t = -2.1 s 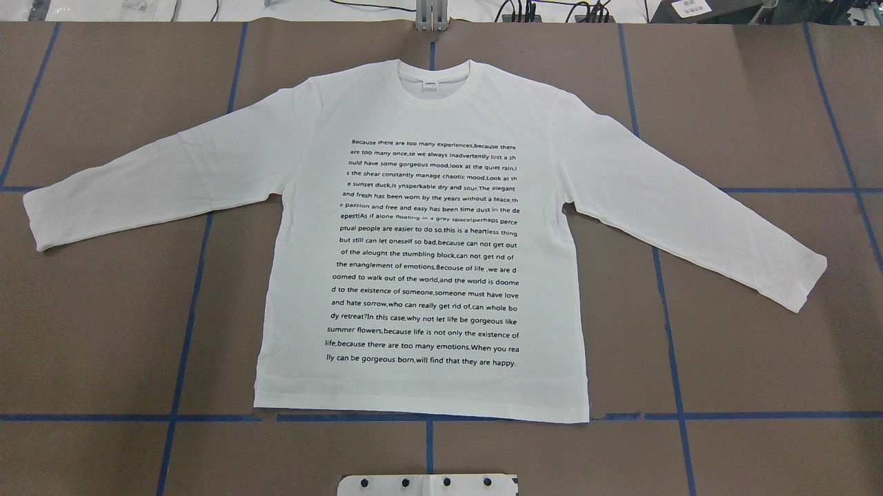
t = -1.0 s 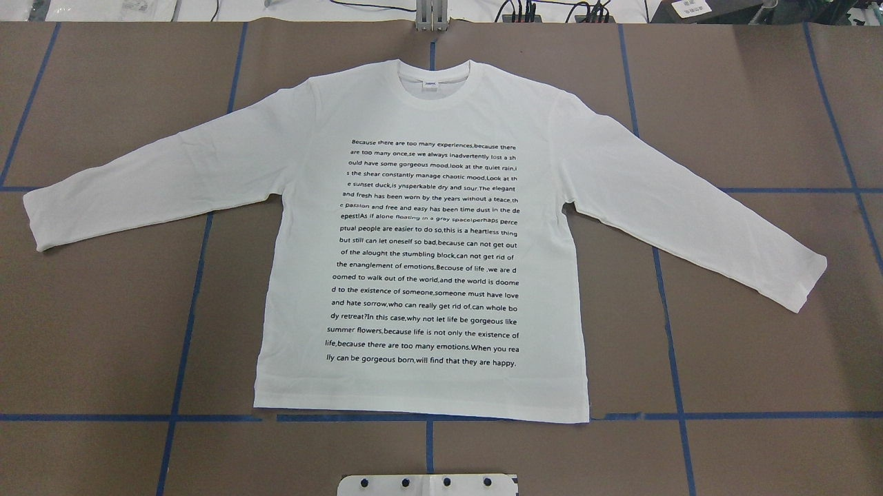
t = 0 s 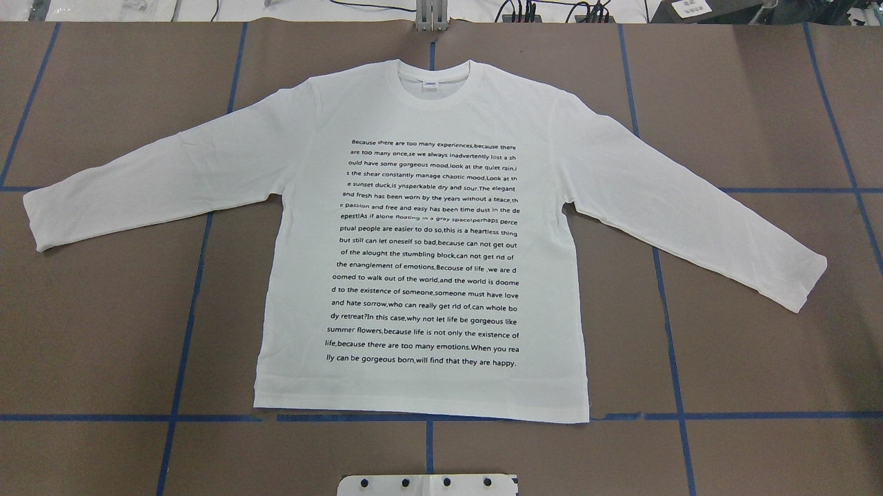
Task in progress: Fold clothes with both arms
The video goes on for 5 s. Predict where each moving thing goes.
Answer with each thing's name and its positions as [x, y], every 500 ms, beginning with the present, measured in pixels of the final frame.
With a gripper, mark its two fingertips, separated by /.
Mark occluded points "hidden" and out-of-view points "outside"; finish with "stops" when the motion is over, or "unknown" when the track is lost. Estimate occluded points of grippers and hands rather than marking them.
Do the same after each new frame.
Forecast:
white long-sleeve printed shirt: [425, 231] [425, 231] [425, 231] [425, 231] [425, 231] [425, 231] [425, 231] [422, 229] [413, 228] [406, 229] [402, 232]
robot's right gripper: outside [823, 237]/[867, 240] [808, 256]/[840, 256] [802, 262]/[833, 261] [803, 262]/[829, 261] [812, 260]/[812, 260] [805, 238]/[805, 238] [755, 160]/[755, 160] [659, 82]/[659, 82] [508, 57]/[508, 57] [394, 107]/[394, 107]

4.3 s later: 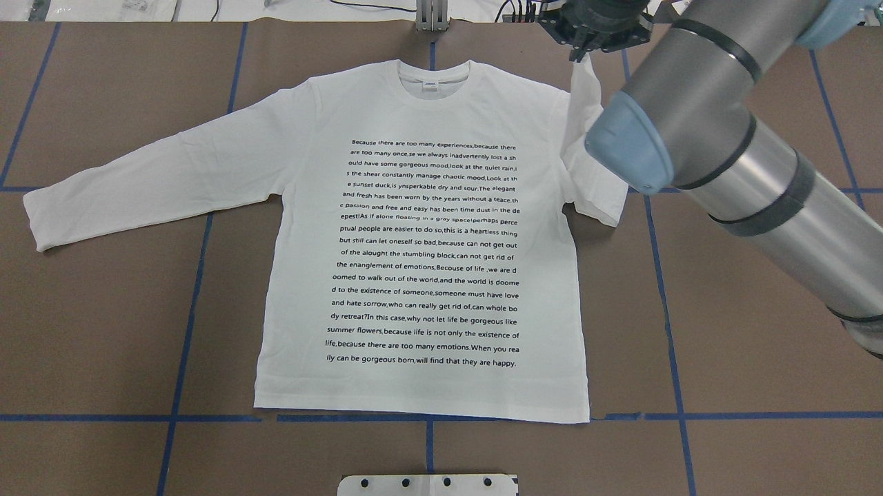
robot's left gripper: outside outside outside outside outside outside outside outside [15, 222]/[48, 251] [28, 237]/[57, 264] [40, 242]/[57, 257]
robot's right gripper: [565, 55]/[566, 55] [423, 94]/[423, 94] [347, 111]/[347, 111] [311, 108]/[328, 113] [286, 91]/[340, 107] [372, 65]/[430, 75] [556, 71]/[613, 69] [722, 128]/[774, 115] [775, 152]/[826, 137] stops

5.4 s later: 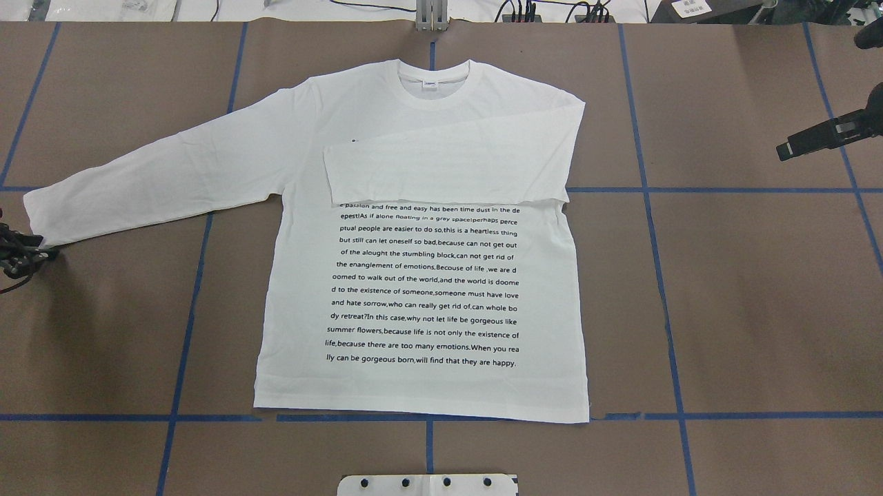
white long-sleeve printed shirt: [395, 236] [395, 236] [400, 236] [406, 236] [413, 237] [423, 241] stops
robot's left gripper: [42, 242]/[58, 256] [52, 247]/[53, 247] [71, 206]/[72, 207] [140, 129]/[140, 129] [267, 87]/[268, 87] [406, 118]/[407, 118] [458, 171]/[459, 171] [481, 206]/[482, 206] [473, 222]/[503, 227] [412, 193]/[457, 207] [306, 140]/[349, 165]
robot's right gripper: [780, 153]/[831, 139] [780, 153]/[831, 139] [780, 153]/[830, 139] [780, 154]/[831, 140] [781, 154]/[832, 140] [782, 155]/[833, 142] [782, 155]/[833, 142] [782, 155]/[833, 142] [774, 148]/[825, 135] [684, 140]/[737, 133] [556, 162]/[612, 159]

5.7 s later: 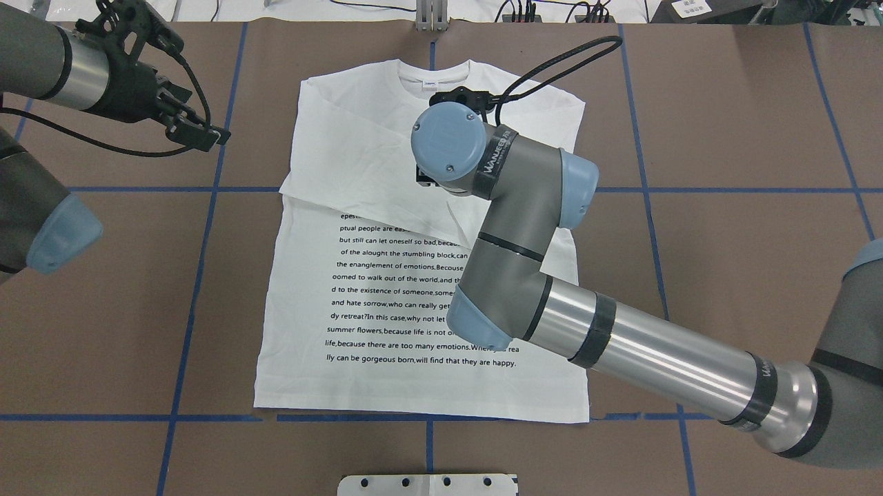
robot's left gripper: [192, 98]/[227, 137] [188, 99]/[224, 137] [188, 99]/[223, 137] [187, 100]/[223, 138] [187, 103]/[223, 139] [185, 105]/[221, 141] [185, 105]/[222, 141] [186, 105]/[223, 140] [170, 127]/[212, 154] [192, 212]/[240, 227] [243, 319]/[294, 322]
robot's right gripper: [445, 182]/[493, 181] [442, 196]/[475, 195] [443, 219]/[474, 211] [456, 225]/[480, 216] [464, 220]/[467, 219] [496, 221]/[497, 220] [521, 218]/[533, 214] [510, 206]/[557, 192] [530, 218]/[586, 211] [544, 269]/[599, 271] [571, 338]/[626, 343]

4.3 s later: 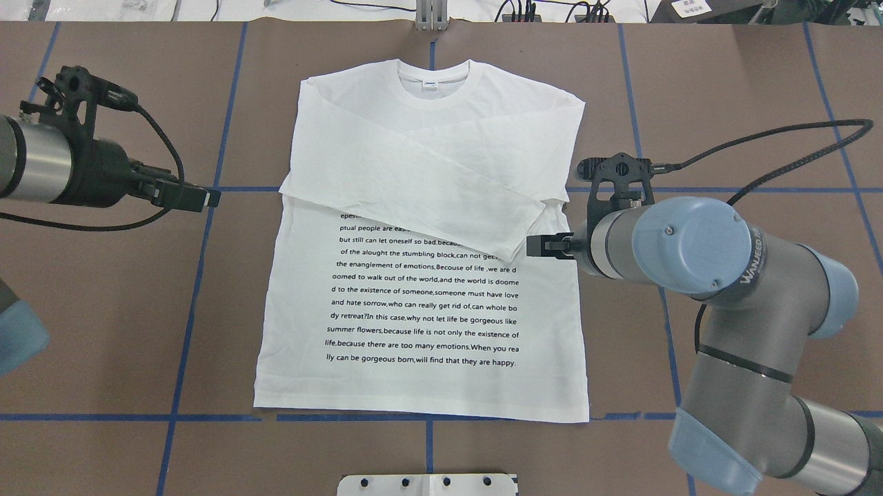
robot's left gripper: [174, 180]/[220, 200] [229, 279]/[279, 286] [256, 367]/[306, 368] [251, 379]/[301, 379] [253, 382]/[297, 383] [257, 390]/[296, 391] [257, 394]/[293, 395] [276, 394]/[280, 394] [285, 393]/[287, 393] [293, 392]/[295, 392] [294, 392]/[296, 392]
robot's right gripper: [541, 248]/[598, 248] [563, 319]/[618, 323] [573, 349]/[629, 354] [574, 351]/[629, 355] [574, 352]/[629, 356] [574, 353]/[629, 357] [573, 355]/[628, 358] [573, 357]/[628, 361] [567, 375]/[619, 382] [563, 399]/[607, 409] [558, 404]/[596, 413]

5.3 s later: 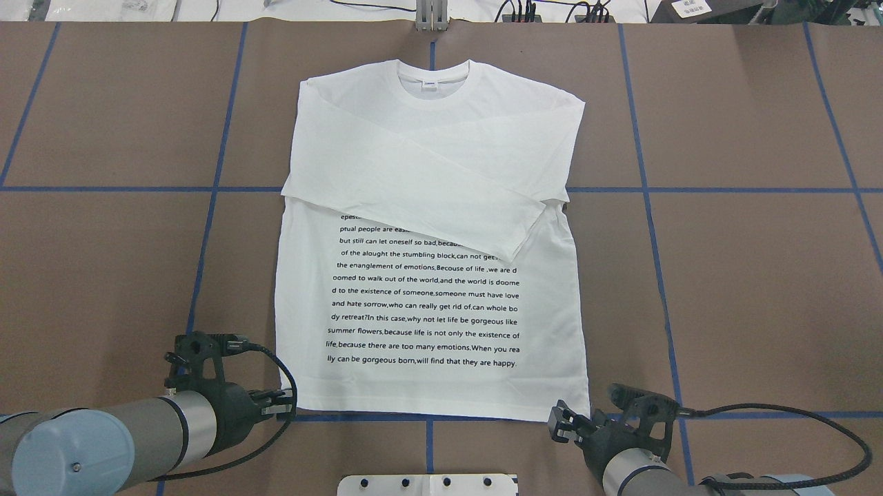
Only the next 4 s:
white long-sleeve printed shirt: [430, 245] [430, 245] [430, 247] [430, 276] [429, 291] [425, 267] [425, 228] [422, 220] [421, 220]
robot's left gripper: [294, 392]/[296, 392] [293, 392]/[295, 392] [294, 392]/[296, 392] [287, 401]/[289, 401] [243, 420]/[245, 420] [253, 326]/[256, 326] [260, 202]/[262, 202] [277, 147]/[279, 147] [295, 150]/[297, 150]
robot's right gripper: [558, 405]/[594, 413] [561, 404]/[589, 411] [572, 404]/[574, 404] [598, 396]/[600, 397] [647, 381]/[649, 382] [619, 298]/[622, 298] [614, 191]/[617, 191] [566, 136]/[568, 136] [550, 126]/[552, 126]

